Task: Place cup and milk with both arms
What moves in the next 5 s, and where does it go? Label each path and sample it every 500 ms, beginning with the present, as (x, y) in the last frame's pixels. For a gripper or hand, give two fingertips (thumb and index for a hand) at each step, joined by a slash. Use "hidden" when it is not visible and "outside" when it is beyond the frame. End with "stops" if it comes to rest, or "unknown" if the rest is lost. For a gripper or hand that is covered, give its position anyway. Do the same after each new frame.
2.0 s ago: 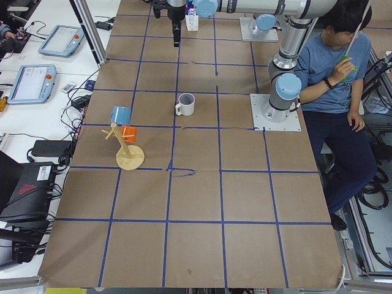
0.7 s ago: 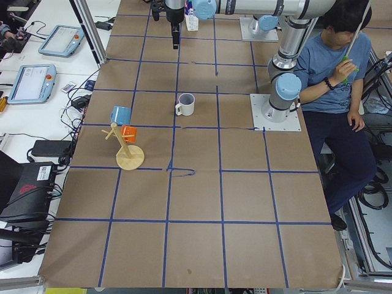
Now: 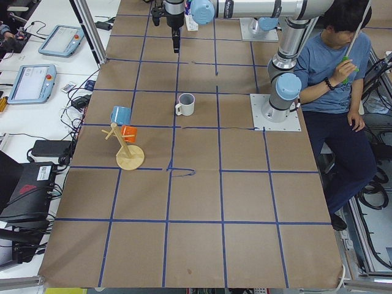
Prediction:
white mug: (186, 104) (186, 104) (185, 102) (182, 96) (179, 89) (178, 81) (188, 64) (193, 58) (196, 54) stops
hand on the left: (352, 59)/(356, 67) (352, 60)/(356, 67) (351, 64)/(355, 72) (349, 79)/(352, 87) (348, 94)/(348, 101) (346, 106)/(344, 113) (344, 105)/(342, 113) outside outside outside outside
hand on the right: (350, 125)/(353, 129) (350, 125)/(353, 129) (350, 125)/(353, 129) (350, 125)/(353, 129) (350, 125)/(353, 129) (350, 125)/(353, 129) (350, 125)/(354, 130) (355, 125)/(356, 130) (360, 127)/(359, 131) (362, 129)/(362, 134) (363, 132)/(365, 137)
robot's left gripper: (177, 54)/(176, 42) (181, 80)/(182, 68) (187, 99)/(188, 88) (188, 101)/(188, 94) (184, 95)/(184, 95) (178, 74)/(178, 74) (188, 55)/(188, 55) (194, 49)/(194, 49) (193, 48)/(191, 47) (184, 41)/(176, 32) (176, 33)/(172, 21)

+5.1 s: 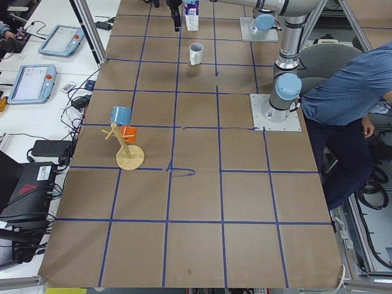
blue and white milk carton: (192, 15) (192, 15) (192, 15) (192, 15) (192, 15) (192, 15) (190, 17) (188, 20) (187, 22) (187, 27) (189, 32)
robot's left gripper: (178, 33)/(174, 20) (187, 40)/(187, 28) (183, 46)/(183, 34) stops
robot's right gripper: outside (187, 1)/outside (190, 4)/outside (192, 7)/outside (193, 8)/(192, 0) (193, 8)/(192, 3) (193, 8)/(192, 4) (189, 6)/(189, 3) (187, 13)/(188, 10) (188, 21)/(188, 17) (190, 25)/(190, 22)

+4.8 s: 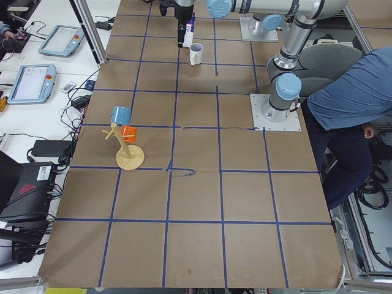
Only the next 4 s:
hand on the left: outside outside outside outside outside outside (337, 96)/(343, 100) (341, 84)/(347, 87) (344, 69)/(352, 72)
hand on the right: (365, 134)/(367, 138) (365, 134)/(367, 138) (365, 134)/(367, 138) (366, 134)/(368, 138) (365, 133)/(368, 137) (362, 128)/(364, 133) (358, 124)/(360, 129) (346, 111)/(346, 119) (333, 97)/(331, 107)
robot's right gripper: (189, 24)/(189, 21) (191, 28)/(192, 25) (192, 30)/(192, 27) (192, 30)/(192, 26) (188, 24)/(188, 16) (188, 7)/outside outside outside outside

